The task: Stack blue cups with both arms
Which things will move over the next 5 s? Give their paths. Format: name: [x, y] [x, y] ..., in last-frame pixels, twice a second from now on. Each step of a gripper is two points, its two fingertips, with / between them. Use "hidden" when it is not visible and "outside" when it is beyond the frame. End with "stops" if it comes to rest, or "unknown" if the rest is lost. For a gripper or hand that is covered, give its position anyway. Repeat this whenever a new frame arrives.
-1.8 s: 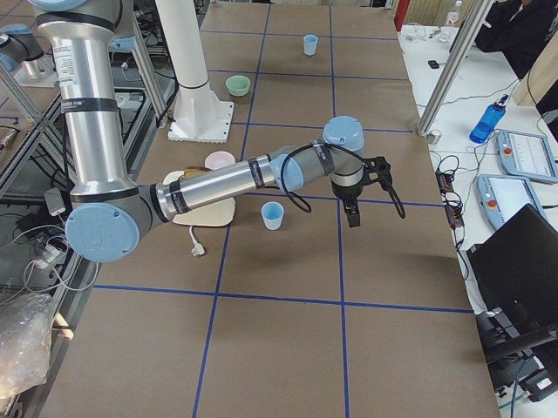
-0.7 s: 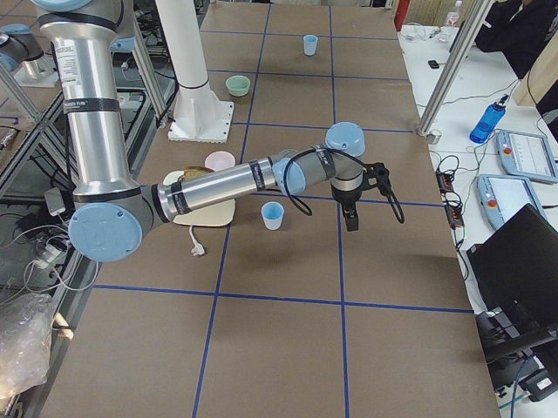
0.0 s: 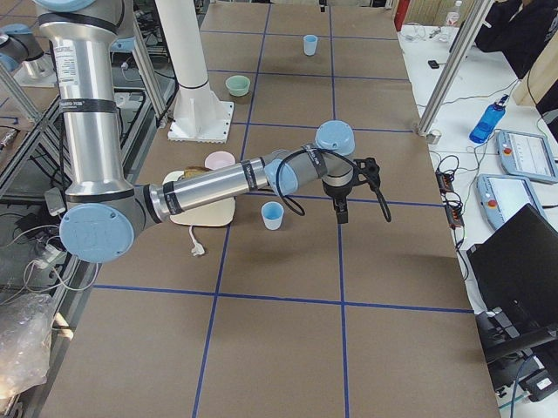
robot's left gripper: [324, 6]/[322, 12] [322, 17]/[320, 24] [320, 24]/[317, 31] [320, 28]/[317, 35] [320, 29]/[317, 35] [318, 29]/[315, 36] [314, 30]/[310, 37] [312, 33]/[308, 39] [311, 35]/[309, 40] stops
robot's right gripper: [336, 194]/[341, 220] [333, 188]/[337, 214] [333, 188]/[337, 214] [326, 195]/[330, 221] [309, 203]/[311, 229] [304, 205]/[307, 231] stops

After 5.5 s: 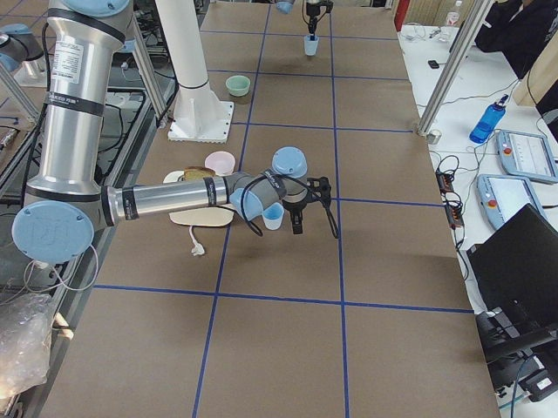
light blue cup: [272, 215] [272, 215] [272, 215] [272, 215] [272, 215] [272, 215] [273, 214] [276, 212] [280, 209] [299, 187] [317, 165]
light blue cup: [311, 44] [315, 49] [318, 53] [322, 57] [321, 61] [319, 65] [317, 68] [316, 70] [315, 72] [311, 86] [307, 99]
robot's left gripper: [311, 39]/[311, 39] [318, 35]/[318, 35] [325, 39]/[325, 39] [321, 51]/[321, 51] [317, 58]/[317, 58] [316, 61]/[316, 61] [315, 62]/[315, 62] [315, 62]/[315, 62] [313, 66]/[313, 66] [309, 82]/[309, 83] [306, 95]/[306, 96]
robot's right gripper: [296, 205]/[298, 230] [284, 206]/[286, 230] [279, 205]/[281, 228] [278, 207]/[280, 230] [273, 210]/[275, 233] [272, 211]/[274, 232] [274, 212]/[276, 230] [277, 219]/[277, 223] [280, 215]/[280, 215] [302, 192]/[302, 192] [323, 164]/[323, 165]

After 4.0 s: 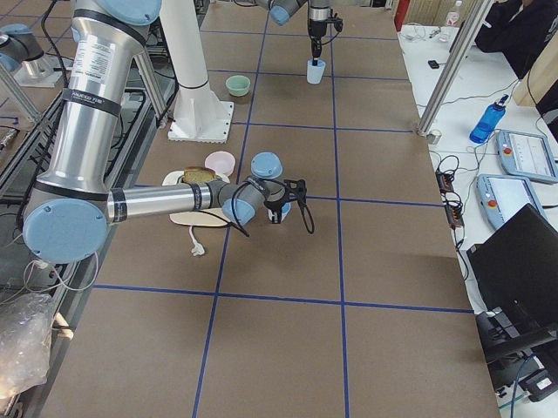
light blue cup: [279, 210] [298, 188] [316, 166] [328, 154] [329, 153] [331, 152] [332, 152] [332, 151] [334, 148] [336, 132] [333, 118]
light blue cup: [316, 71] [312, 85] [307, 99] [304, 108] [302, 111] [300, 114] stops
robot's left gripper: [313, 65]/[314, 65] [309, 82]/[309, 82] [307, 95]/[307, 95] [301, 104]/[301, 104] [299, 108]/[299, 108] [298, 109]/[298, 109] [298, 109]/[298, 109] [298, 105]/[299, 111] [299, 97]/[301, 106] [312, 73]/[314, 80] [329, 43]/[329, 49]
robot's right gripper: [280, 215]/[280, 216] [300, 193]/[300, 194] [323, 165]/[323, 165] [330, 157]/[330, 157] [332, 157]/[332, 157] [332, 157]/[332, 157] [333, 156]/[333, 157] [333, 156]/[333, 157] [335, 153]/[335, 153] [338, 136]/[338, 137] [334, 120]/[334, 121]

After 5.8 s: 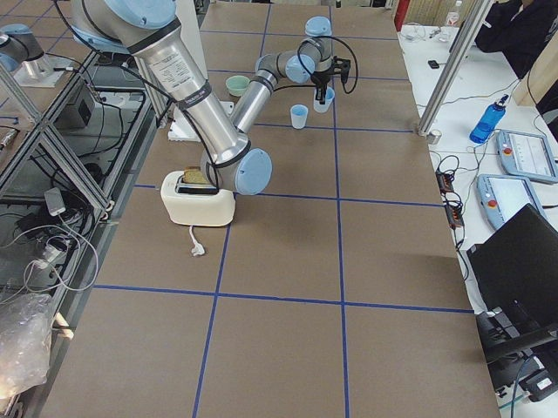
light blue cup: [323, 99] [317, 95] [311, 95] [305, 97] [302, 98] [300, 99] stops
robot's right gripper: [322, 103]/[322, 104] [315, 98]/[315, 98] [308, 97]/[308, 98] [304, 100]/[304, 100] [301, 101]/[301, 102] stops

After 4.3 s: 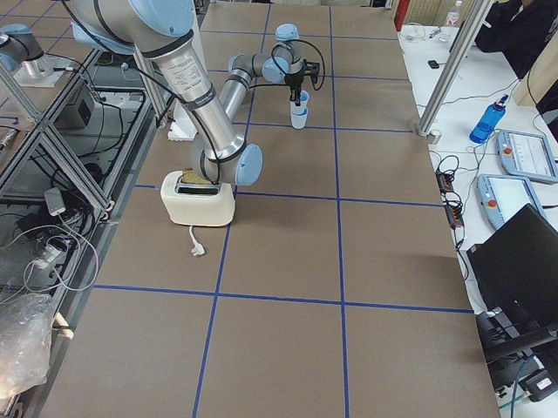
robot's left gripper: outside outside outside outside outside outside outside/[329, 0] outside outside outside outside
robot's right gripper: [298, 105]/[298, 106] [299, 105]/[299, 106] [300, 105]/[300, 105] [300, 104]/[300, 106] [302, 99]/[300, 109] [315, 98]/[315, 113] [344, 125]/[349, 142] [352, 161]/[360, 183] [344, 191]/[352, 216] [338, 207]/[345, 233] [340, 206]/[349, 232]

